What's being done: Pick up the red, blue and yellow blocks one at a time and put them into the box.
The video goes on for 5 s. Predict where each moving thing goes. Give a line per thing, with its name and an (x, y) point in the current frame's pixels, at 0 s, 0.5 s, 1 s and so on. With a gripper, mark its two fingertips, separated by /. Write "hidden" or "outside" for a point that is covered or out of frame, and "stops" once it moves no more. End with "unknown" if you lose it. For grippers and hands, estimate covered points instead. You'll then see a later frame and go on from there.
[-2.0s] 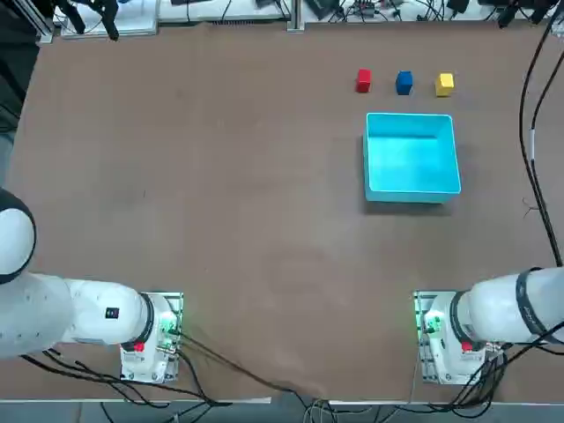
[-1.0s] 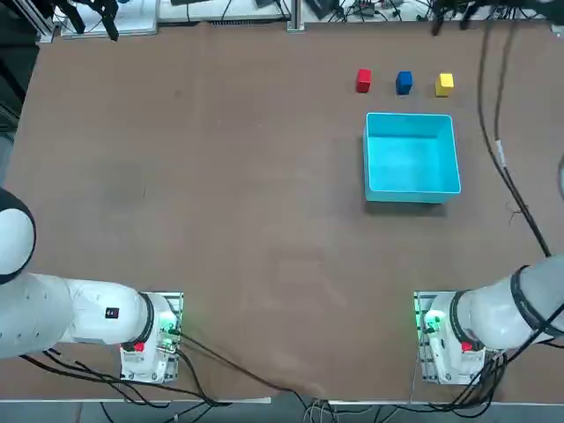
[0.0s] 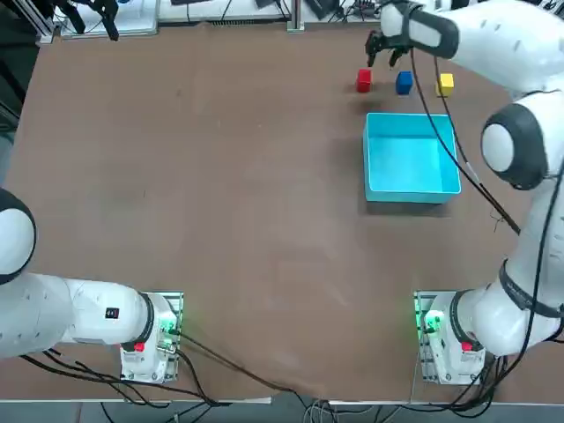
red block: (364, 81) (364, 81) (364, 81) (364, 81) (364, 81) (364, 81) (365, 81) (369, 75) (391, 69) (400, 105) (396, 135)
right gripper: (369, 66)/(391, 65) (360, 73)/(382, 73) (358, 75)/(379, 75) (356, 76)/(376, 76) (355, 77)/(375, 77) (356, 79)/(374, 79) (356, 81)/(374, 80) (360, 76)/(377, 76) (382, 70)/(401, 69) (390, 106)/(410, 104) (386, 137)/(406, 135)

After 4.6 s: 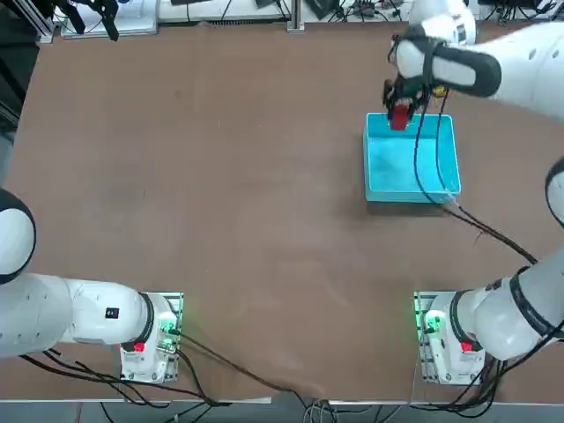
red block: (400, 117) (395, 141) (388, 160) (381, 173) stops
right gripper: (390, 118)/(410, 116) (385, 143)/(405, 141) (380, 155)/(402, 152) (376, 154)/(401, 150) (403, 97)/(428, 93) (402, 83)/(425, 82) (401, 78)/(421, 77) (398, 81)/(418, 80) (397, 83)/(416, 81) (399, 85)/(418, 82) (405, 89)/(424, 85)

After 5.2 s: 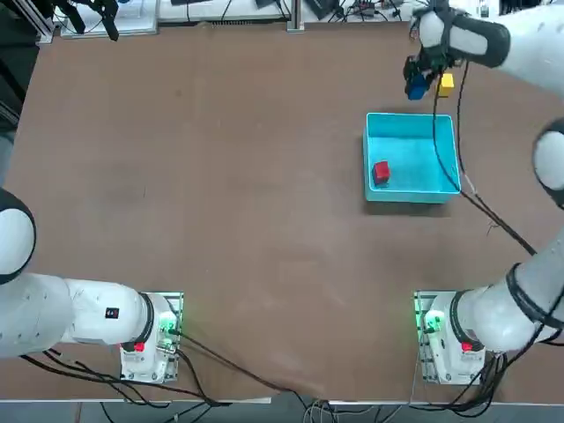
blue block: (418, 87) (412, 137) (408, 159) (403, 175) stops
right gripper: (408, 91)/(427, 86) (403, 141)/(423, 137) (398, 164)/(418, 159) (395, 162)/(418, 156) (417, 105)/(440, 100) (432, 73)/(455, 68) (438, 72)/(459, 69) (438, 78)/(459, 74) (437, 83)/(457, 79) (435, 86)/(454, 82) (434, 90)/(454, 85)

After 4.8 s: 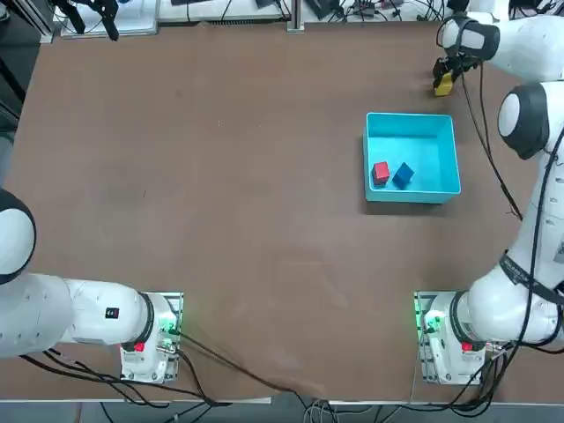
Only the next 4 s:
yellow block: (444, 84) (443, 93) (442, 102) (437, 128) (432, 151) (428, 166) (425, 175) stops
right gripper: (435, 86)/(454, 81) (434, 94)/(453, 88) (432, 102)/(453, 96) (427, 129)/(448, 124) (423, 152)/(445, 147) (422, 154)/(445, 151) (434, 116)/(459, 113) (463, 64)/(493, 62) (486, 42)/(517, 41)

